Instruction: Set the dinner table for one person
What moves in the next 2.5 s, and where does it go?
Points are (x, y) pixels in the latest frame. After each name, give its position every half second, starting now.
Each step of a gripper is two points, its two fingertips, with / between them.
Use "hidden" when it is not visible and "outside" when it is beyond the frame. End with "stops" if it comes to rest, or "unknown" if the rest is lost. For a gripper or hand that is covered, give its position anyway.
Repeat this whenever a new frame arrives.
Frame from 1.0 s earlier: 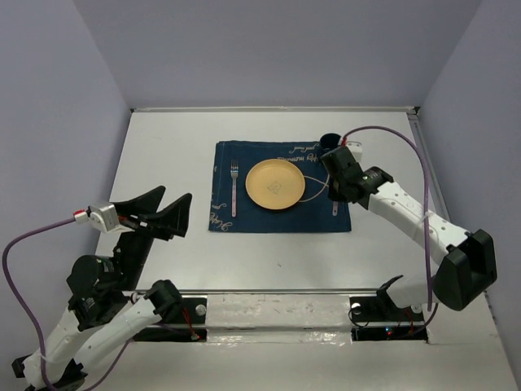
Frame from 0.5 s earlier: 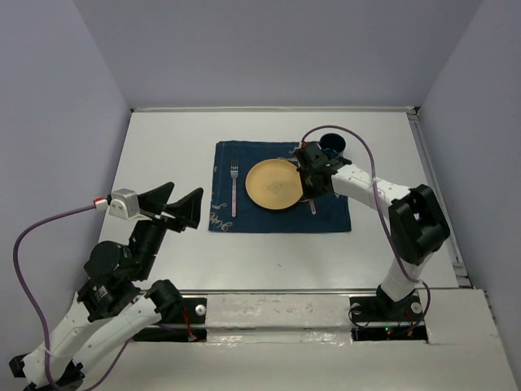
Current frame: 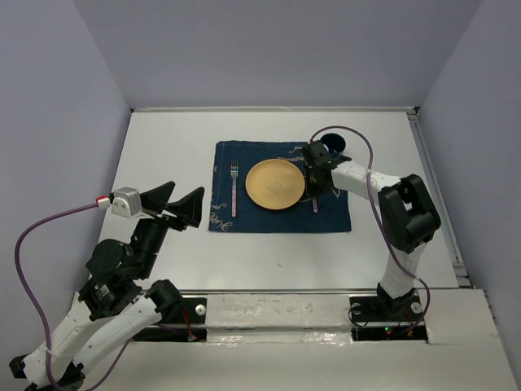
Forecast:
robot's left gripper: (175, 180)/(205, 185) (175, 180)/(204, 185) (174, 179)/(204, 185) (175, 178)/(205, 184) (175, 176)/(206, 181) (185, 173)/(216, 177)
robot's right gripper: (314, 192)/(317, 192) (317, 192)/(320, 192) (316, 192)/(321, 192) (315, 187)/(324, 188) (328, 166)/(356, 169) (369, 178)/(394, 178)

